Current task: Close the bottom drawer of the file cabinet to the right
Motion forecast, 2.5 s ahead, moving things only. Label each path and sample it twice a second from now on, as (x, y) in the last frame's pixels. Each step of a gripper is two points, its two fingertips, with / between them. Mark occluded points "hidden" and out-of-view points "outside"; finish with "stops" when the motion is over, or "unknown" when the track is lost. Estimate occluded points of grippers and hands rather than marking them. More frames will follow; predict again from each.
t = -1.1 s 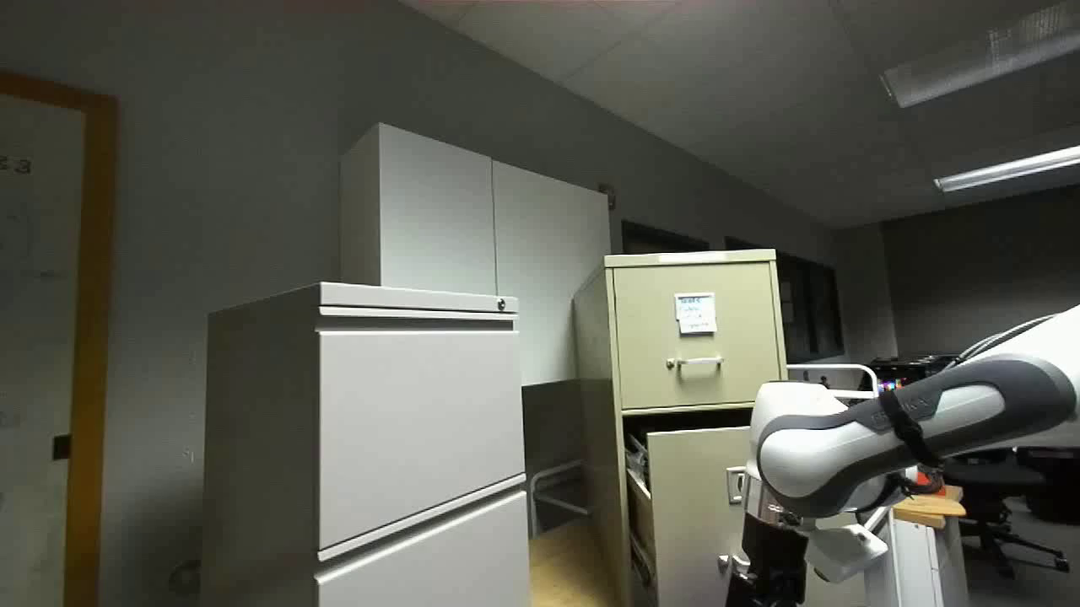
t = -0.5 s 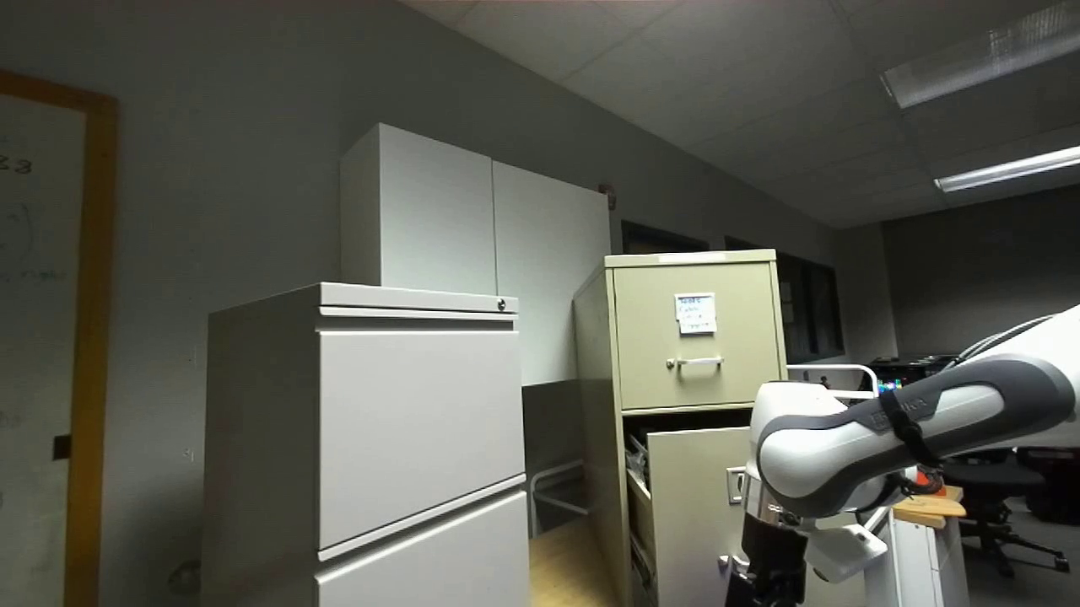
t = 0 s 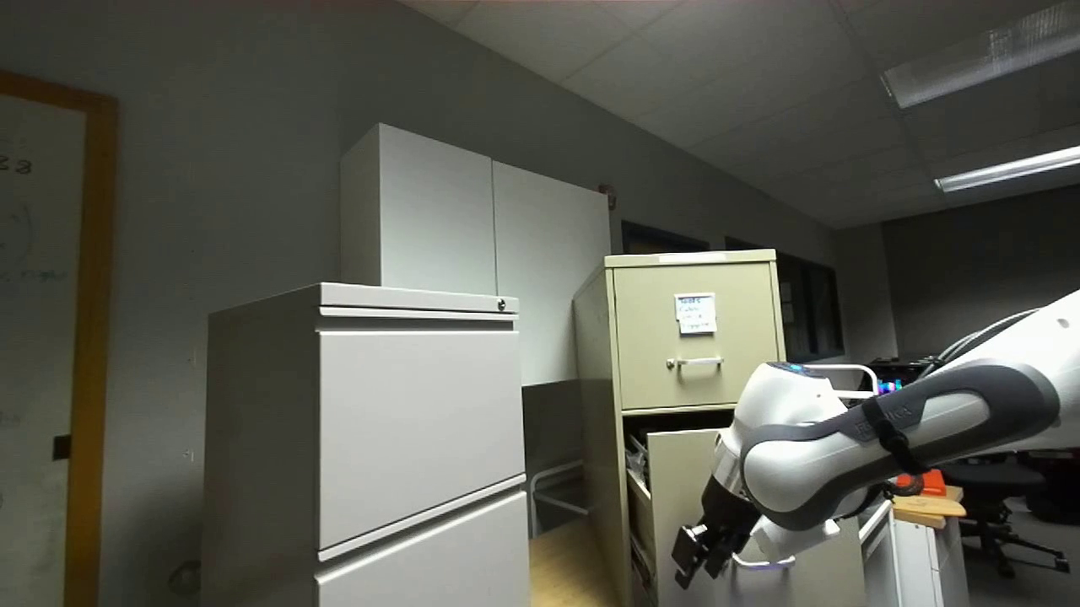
beige file cabinet drawer: (742, 523) (741, 520) (734, 510) (725, 502) (717, 494) (710, 487)
gripper: (710, 575)/(682, 585) (689, 526)/(683, 527) (687, 513)/(685, 513) (675, 502)/(673, 502) (665, 495)/(663, 495) (636, 498)/(634, 498)

